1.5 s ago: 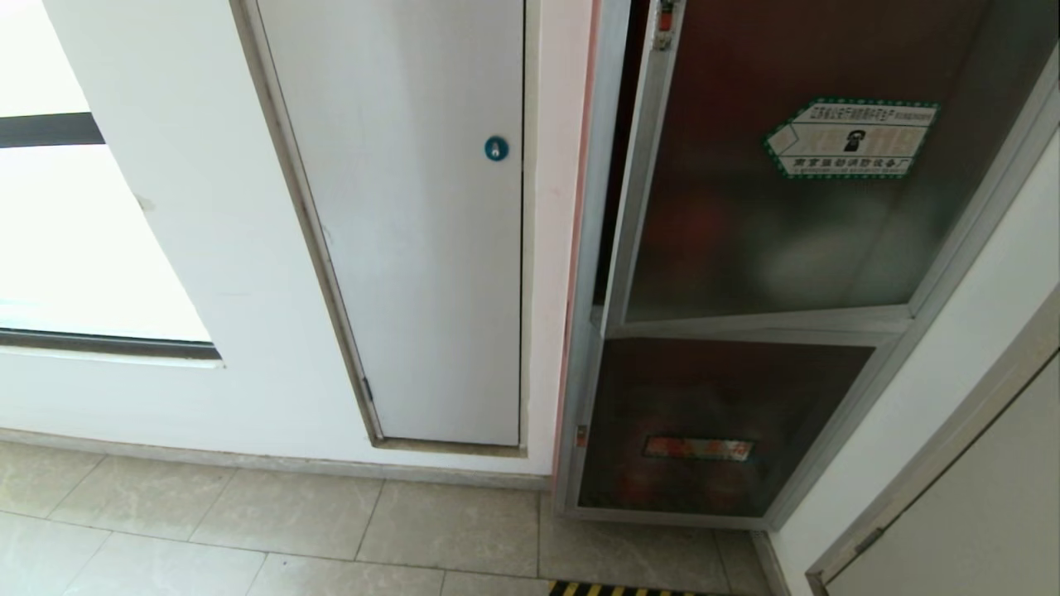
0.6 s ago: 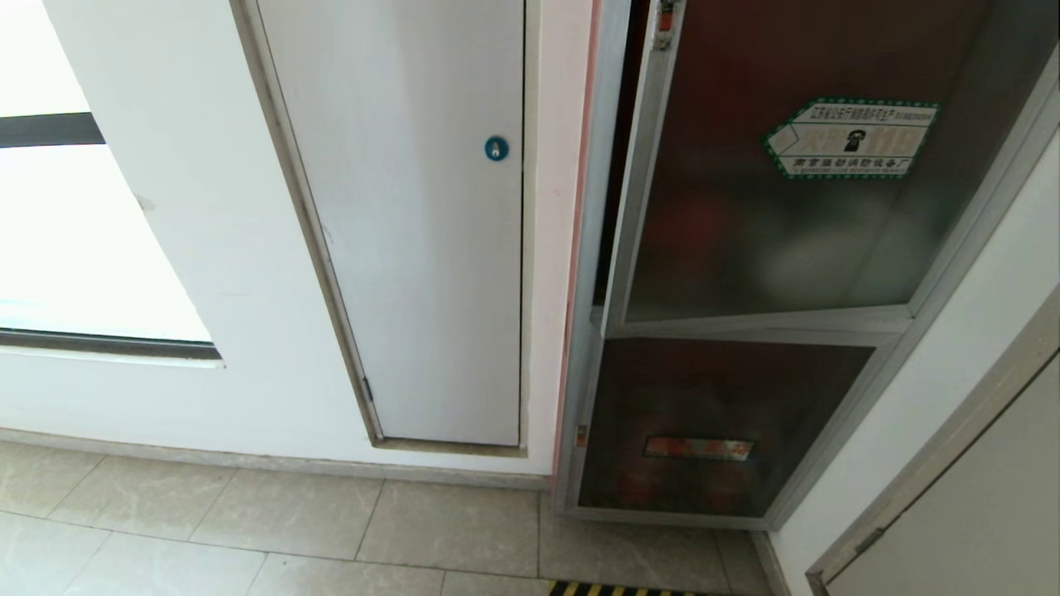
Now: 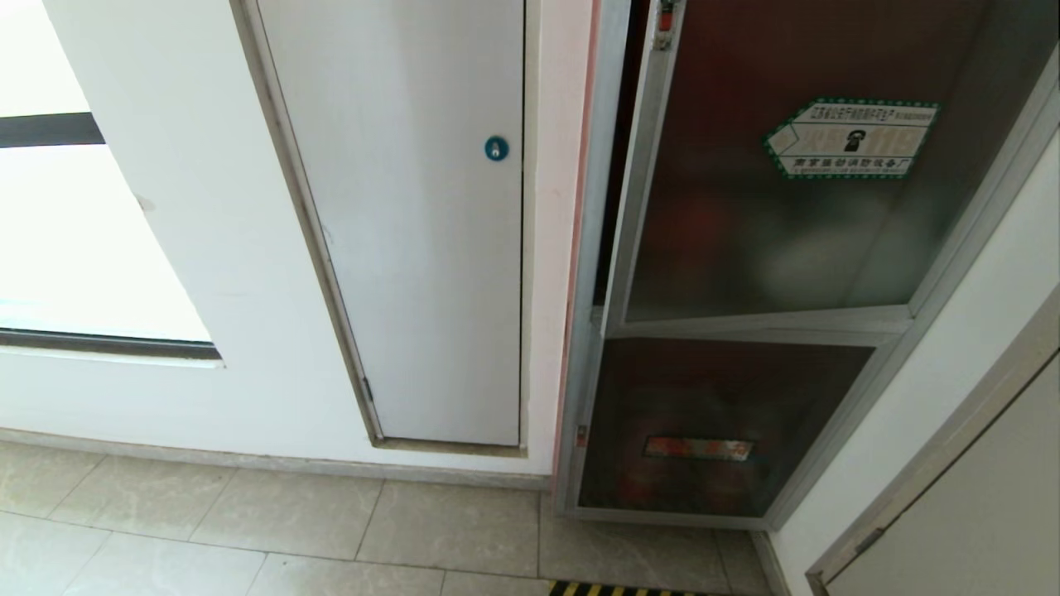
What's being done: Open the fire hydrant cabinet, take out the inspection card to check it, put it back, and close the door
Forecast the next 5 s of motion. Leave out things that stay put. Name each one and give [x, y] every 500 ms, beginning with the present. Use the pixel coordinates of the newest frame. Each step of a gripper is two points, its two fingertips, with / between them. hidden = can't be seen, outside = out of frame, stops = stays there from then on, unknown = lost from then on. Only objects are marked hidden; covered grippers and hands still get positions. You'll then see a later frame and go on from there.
glass cabinet door with green-edged sticker: [821, 146] [824, 148] [826, 149] [839, 159] [871, 187] [893, 215] [904, 228] stops

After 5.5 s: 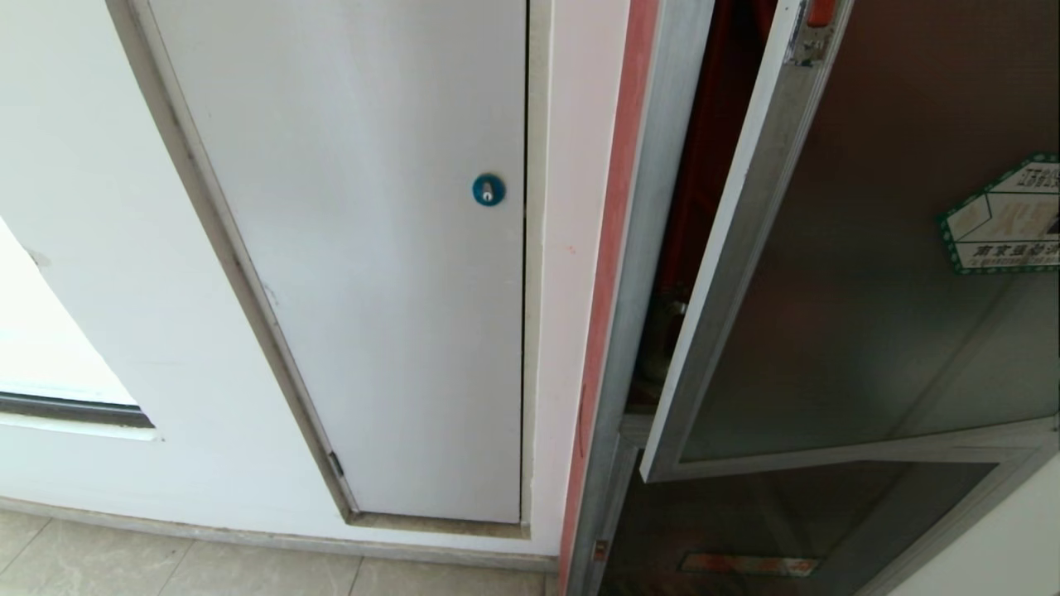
glass cabinet door with green-edged sticker: [904, 228] [904, 228] [904, 228] [904, 228] [904, 228] [902, 227] [896, 225] [890, 223] [883, 219] [876, 215] [871, 213]
black robot gripper: outside outside [1022, 406]/[1029, 414] [931, 344]/[939, 353] [835, 306]/[842, 314] [776, 279]/[783, 286] [743, 249]/[749, 255] [710, 219]/[715, 225] [697, 201]/[702, 208] [695, 190]/[700, 197] [690, 184]/[695, 190]

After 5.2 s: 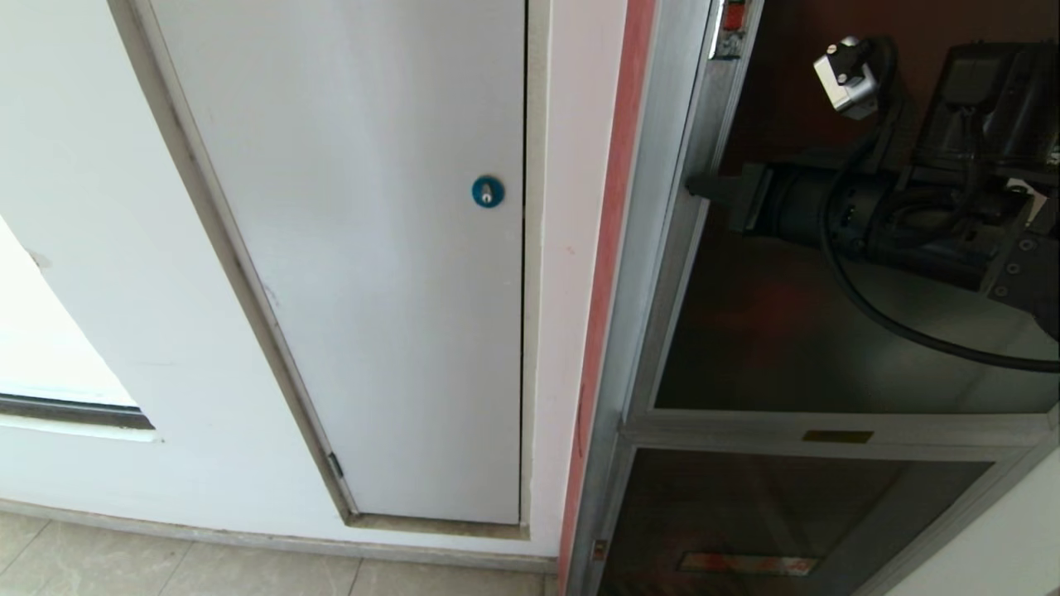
black robot gripper: [687, 182]/[692, 189] [681, 179]/[686, 186] [691, 179]/[696, 185] [705, 161]/[710, 168] [720, 137]/[725, 144] outside outside outside outside outside outside

